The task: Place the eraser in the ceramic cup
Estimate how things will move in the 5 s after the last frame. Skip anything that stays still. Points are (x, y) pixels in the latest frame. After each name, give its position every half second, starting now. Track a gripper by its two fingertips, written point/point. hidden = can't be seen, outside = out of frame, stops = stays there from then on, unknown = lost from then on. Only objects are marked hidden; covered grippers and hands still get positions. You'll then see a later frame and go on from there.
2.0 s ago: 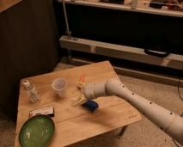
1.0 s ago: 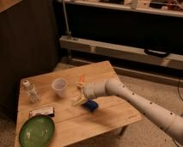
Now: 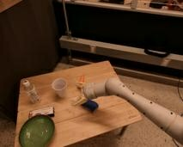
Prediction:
robot's right gripper: (72, 102)/(73, 82) (65, 97)/(62, 76) (62, 103)/(57, 84) (59, 107)/(52, 89) (59, 108)/(50, 91) (58, 107)/(49, 89) (59, 106)/(52, 87) (59, 109)/(50, 91) (57, 112)/(48, 95) (56, 115)/(47, 98) (54, 117)/(46, 100)

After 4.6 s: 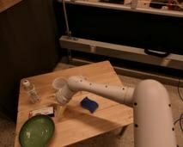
white and black eraser: (42, 113) (42, 113) (42, 113) (42, 112) (45, 107) (50, 94) (56, 82) (64, 78) (65, 76) stops
robot's right gripper: (56, 115)/(47, 99) (54, 117)/(47, 100) (52, 116)/(47, 104) (50, 111)/(49, 109) (53, 102)/(53, 101) (57, 88)/(57, 87) (67, 77)/(67, 76) (73, 74)/(72, 73) (74, 72)/(74, 71) (73, 70)/(73, 69) (72, 71)/(72, 70)

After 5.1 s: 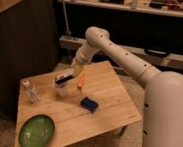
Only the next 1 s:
white and black eraser: (65, 77) (64, 78) (63, 80)
robot's right gripper: (72, 71)/(72, 70) (72, 77)/(70, 69) (71, 80)/(69, 68)

